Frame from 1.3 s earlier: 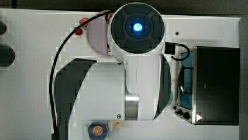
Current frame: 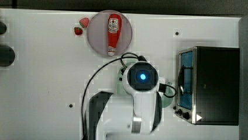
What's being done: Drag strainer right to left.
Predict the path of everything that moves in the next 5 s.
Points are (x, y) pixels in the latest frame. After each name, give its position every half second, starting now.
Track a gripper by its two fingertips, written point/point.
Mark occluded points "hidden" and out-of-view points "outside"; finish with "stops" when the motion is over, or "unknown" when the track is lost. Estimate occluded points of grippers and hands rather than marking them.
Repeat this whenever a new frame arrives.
green oval strainer: (133, 86) (133, 86) (133, 85) (129, 84) (118, 84) (106, 86) (93, 86) (80, 83) (73, 79) (58, 82) (53, 83)
gripper: (138, 95)/(127, 77) (132, 93)/(126, 77) (123, 89)/(121, 74) (119, 90)/(118, 74) (105, 91)/(104, 75) (91, 92)/(91, 77) (80, 91)/(80, 75) (73, 88)/(74, 73) (61, 83)/(62, 67) (46, 87)/(47, 71) (42, 88)/(44, 72)

